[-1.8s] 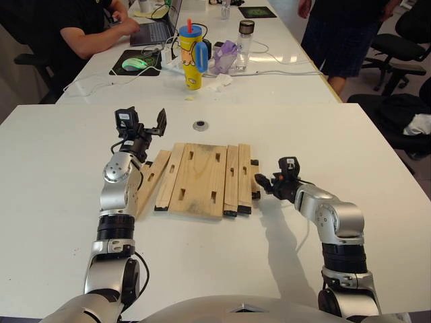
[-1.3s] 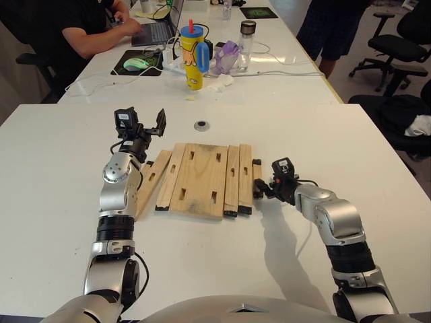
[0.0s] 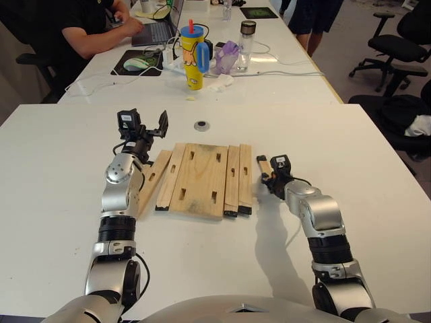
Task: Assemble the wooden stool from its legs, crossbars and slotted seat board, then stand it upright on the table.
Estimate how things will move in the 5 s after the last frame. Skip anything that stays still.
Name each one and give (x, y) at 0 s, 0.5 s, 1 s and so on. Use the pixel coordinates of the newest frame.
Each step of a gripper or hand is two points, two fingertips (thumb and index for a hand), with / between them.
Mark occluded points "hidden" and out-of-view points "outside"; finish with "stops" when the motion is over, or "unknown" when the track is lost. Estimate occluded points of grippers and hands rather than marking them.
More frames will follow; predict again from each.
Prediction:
short wooden crossbar: (267, 172) (246, 149) (226, 127) (224, 130) (224, 130) (165, 128) (156, 139) (154, 149) (154, 152) (156, 151) (159, 150)
left gripper: (135, 108)/(166, 110) (176, 104)/(193, 102) (216, 100)/(220, 94) (216, 103)/(220, 100) (214, 102)/(218, 105) (147, 106)/(152, 108) (137, 119)/(143, 121) (136, 131)/(141, 132) (137, 134)/(143, 136) (142, 133)/(147, 135) (147, 131)/(152, 133)
right gripper: (263, 177)/(273, 174) (242, 154)/(253, 149) (221, 131)/(232, 124) (218, 133)/(230, 125) (219, 135)/(230, 127) (243, 144)/(257, 136) (257, 136)/(272, 132) (256, 136)/(271, 133) (252, 137)/(267, 134) (247, 138)/(262, 134) (243, 138)/(258, 135)
seated person's right hand (as seen): (115, 14)/(122, 19) (114, 14)/(121, 19) (114, 14)/(121, 18) (114, 14)/(121, 18) (114, 15)/(120, 19) (113, 15)/(119, 19) (113, 16)/(116, 21) (110, 13)/(113, 22) (109, 14)/(113, 24) (111, 17)/(114, 26) (113, 20)/(115, 28)

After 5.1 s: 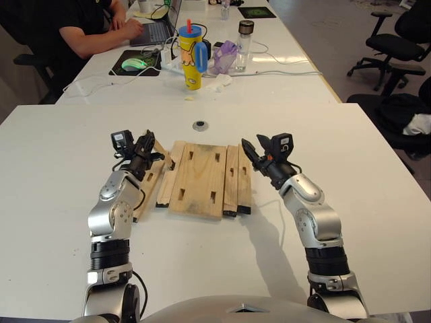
short wooden crossbar: (160, 150) (163, 151) (167, 152) (168, 152) (168, 152) (168, 152) (168, 152) (168, 152) (168, 152) (168, 152) (169, 139)
long wooden leg: (171, 174) (170, 175) (169, 176) (169, 176) (169, 176) (169, 176) (169, 176) (169, 176) (169, 176) (170, 176) (172, 163)
left gripper: (147, 131)/(153, 133) (155, 134)/(161, 135) (159, 132)/(168, 133) (150, 105)/(168, 106) (145, 65)/(164, 65) (149, 54)/(160, 53) (166, 94)/(177, 96) (163, 100)/(174, 101) (161, 113)/(173, 114) (161, 132)/(173, 132) (162, 129)/(174, 130)
seated person's left hand (as seen): (137, 24)/(143, 29) (138, 25)/(144, 30) (138, 25)/(144, 30) (137, 24)/(144, 28) (137, 24)/(144, 28) (137, 24)/(144, 28) (137, 25)/(144, 30) (138, 23)/(145, 27) (134, 34)/(141, 36) (127, 49)/(134, 48) (123, 59)/(130, 55)

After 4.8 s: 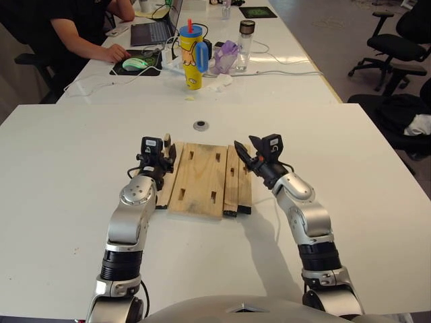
short wooden crossbar: (168, 152) (170, 120) (176, 93) (196, 93) (211, 105) (212, 108) (214, 111) (230, 111) (259, 93) (253, 98) (228, 126)
long wooden leg: (170, 176) (176, 145) (190, 120) (226, 120) (240, 134) (241, 136) (244, 140) (260, 139) (285, 121) (281, 123) (259, 145)
left gripper: (161, 143)/(174, 143) (163, 107)/(174, 109) (167, 77)/(178, 80) (179, 74)/(191, 73) (196, 85)/(208, 85) (195, 81)/(208, 83) (173, 52)/(185, 62) (138, 40)/(146, 49) (179, 136)/(185, 155) (205, 188)/(209, 220) (200, 184)/(203, 216)
right gripper: (234, 141)/(249, 136) (235, 135)/(251, 132) (242, 126)/(254, 127) (266, 105)/(256, 115) (268, 96)/(253, 107) (266, 98)/(256, 103) (265, 102)/(258, 105) (281, 104)/(274, 108) (308, 91)/(303, 94) (302, 97)/(298, 96) (270, 123)/(269, 116)

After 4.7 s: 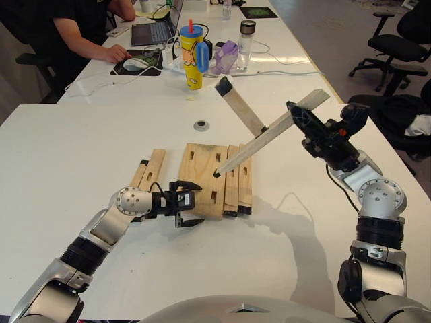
short wooden crossbar: (242, 108) (219, 138) (208, 144) (199, 149) (189, 154) (184, 152) (176, 149) (157, 149) (158, 137) (195, 96) (198, 93)
long wooden leg: (273, 132) (250, 154) (240, 155) (232, 157) (224, 160) (220, 156) (210, 152) (191, 151) (191, 142) (221, 113) (224, 112)
slotted wooden seat board: (199, 180) (199, 176) (198, 175) (194, 172) (189, 172) (186, 167) (182, 164) (170, 165) stops
long wooden leg: (146, 185) (146, 185) (146, 185) (146, 185) (146, 185) (146, 185) (144, 185) (135, 183) (129, 183) stops
short wooden crossbar: (136, 180) (136, 180) (136, 180) (138, 179) (136, 180) (135, 180) (134, 180) (124, 179) (120, 178) (118, 178) (117, 178)
left gripper: (202, 188)/(205, 220) (199, 182)/(201, 213) (199, 181)/(201, 211) (203, 180)/(207, 211) (192, 181)/(201, 209) (172, 178)/(184, 205) (168, 173)/(179, 200) (170, 172)/(182, 198) (176, 178)/(191, 204) (132, 147)/(150, 173) (128, 143)/(144, 170)
right gripper: (292, 108)/(288, 102) (256, 134)/(257, 126) (241, 139)/(243, 128) (231, 150)/(234, 135) (220, 159)/(222, 141) (214, 157)/(217, 139) (203, 152)/(207, 135) (183, 150)/(186, 134) (183, 140)/(187, 122) (217, 107)/(226, 94) (220, 106)/(230, 94)

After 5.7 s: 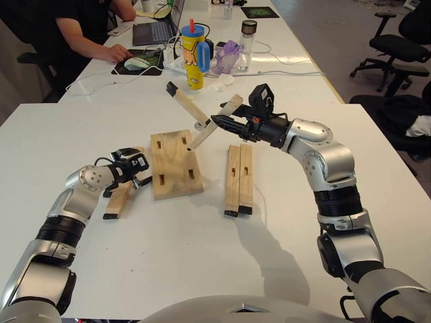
short wooden crossbar: (189, 105) (196, 114) (199, 131) (216, 121) (245, 82) (246, 87) (243, 98) (238, 109) (235, 114) (233, 115) (232, 116)
long wooden leg: (215, 122) (222, 130) (220, 149) (227, 149) (252, 119) (254, 121) (253, 129) (253, 137) (257, 137) (262, 133) (268, 129)
slotted wooden seat board: (175, 165) (185, 159) (191, 154) (193, 150) (193, 150) (193, 150) (189, 164) (190, 174) stops
left gripper: (140, 151)/(153, 178) (150, 144)/(163, 169) (158, 138)/(171, 162) (160, 138)/(175, 160) (163, 141)/(180, 162) (178, 140)/(194, 162) (175, 152)/(183, 179) (173, 130)/(188, 157) (172, 121)/(194, 145) (170, 136)/(191, 159) (168, 152)/(189, 174)
right gripper: (211, 117)/(220, 105) (218, 126)/(226, 113) (222, 149)/(229, 136) (237, 153)/(244, 140) (261, 121)/(271, 112) (260, 124)/(270, 114) (260, 133)/(270, 121) (262, 141)/(269, 128) (265, 134)/(270, 122) (267, 119)/(271, 108) (269, 104)/(273, 94)

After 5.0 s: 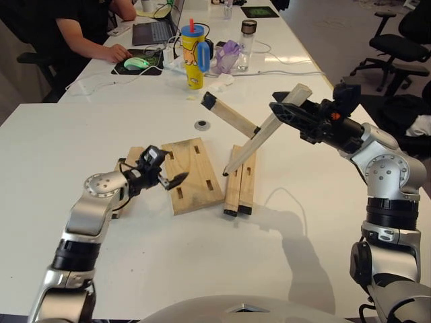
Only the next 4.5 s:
short wooden crossbar: (232, 116) (222, 122) (201, 147) (193, 149) (186, 155) (183, 160) (183, 158) (183, 156) (186, 159) (181, 164)
long wooden leg: (268, 129) (261, 133) (238, 150) (229, 148) (223, 149) (220, 152) (220, 152) (220, 152) (223, 153) (217, 159)
left gripper: (168, 152)/(189, 174) (190, 182)/(196, 214) (188, 182)/(185, 213) (180, 185)/(175, 215) (179, 185)/(175, 216) (179, 185)/(175, 216) (180, 185)/(176, 216) stops
right gripper: (269, 104)/(273, 94) (261, 110)/(262, 100) (234, 134)/(233, 120) (223, 136)/(222, 120) (214, 141)/(211, 124) (210, 146)/(206, 129) (211, 145)/(208, 128) (211, 143)/(209, 127) (214, 146)/(211, 130) (207, 158)/(205, 141)
standing person's left hand (as seen): outside outside outside outside outside (303, 5)/(299, 10) (313, 13)/(310, 19) (324, 21)/(321, 29) (342, 40)/(337, 49) (301, 31)/(296, 36)
standing person's right hand (as seen): outside outside outside outside (335, 8)/(337, 10) (362, 21)/(362, 28) (380, 34)/(378, 41) (397, 46)/(395, 55) (401, 48)/(402, 53) (364, 53)/(361, 61)

